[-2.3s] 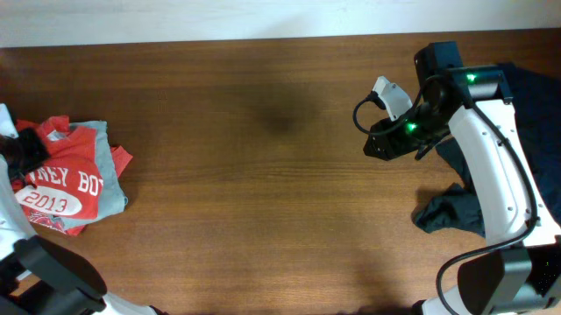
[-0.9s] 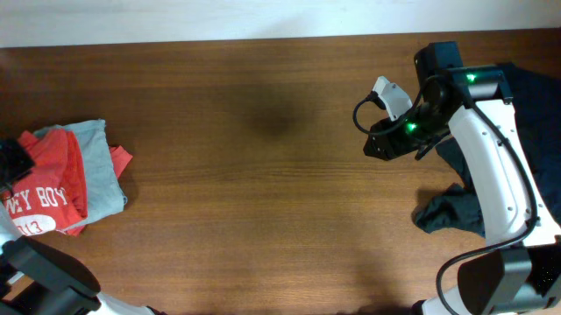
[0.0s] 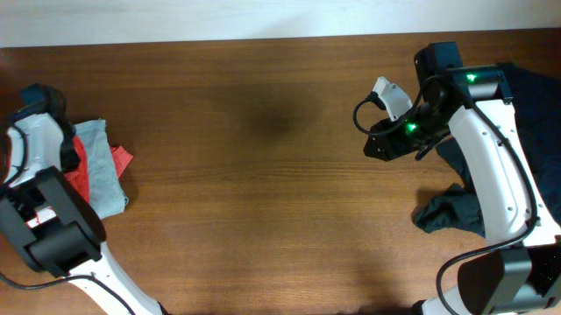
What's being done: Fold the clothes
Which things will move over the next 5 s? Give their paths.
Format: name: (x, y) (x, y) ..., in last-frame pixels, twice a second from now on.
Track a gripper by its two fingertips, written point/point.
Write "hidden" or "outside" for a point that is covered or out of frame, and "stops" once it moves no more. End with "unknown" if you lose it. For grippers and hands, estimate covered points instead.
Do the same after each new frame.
robot's left gripper: (29, 182)/(54, 174) (42, 169)/(71, 163) (25, 143)/(67, 130) (95, 112)/(146, 101) (110, 135)/(160, 126) (125, 189)/(179, 187) (133, 221)/(184, 220) stops
robot's right gripper: (366, 153)/(379, 148) (366, 153)/(379, 149) (363, 136)/(376, 131) (349, 105)/(386, 91) (376, 118)/(421, 113) (391, 180)/(439, 176) (390, 201)/(437, 197) (385, 201)/(430, 198) (399, 214)/(449, 209) (391, 206)/(438, 200) (384, 194)/(428, 188)

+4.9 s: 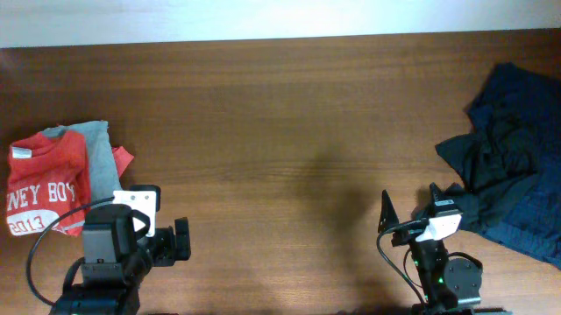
robot's left gripper: (133, 222)/(184, 220) (133, 222)/(184, 220) (133, 222)/(184, 220) (130, 232)/(182, 230) (137, 211)/(186, 209) (140, 202)/(188, 201) stops

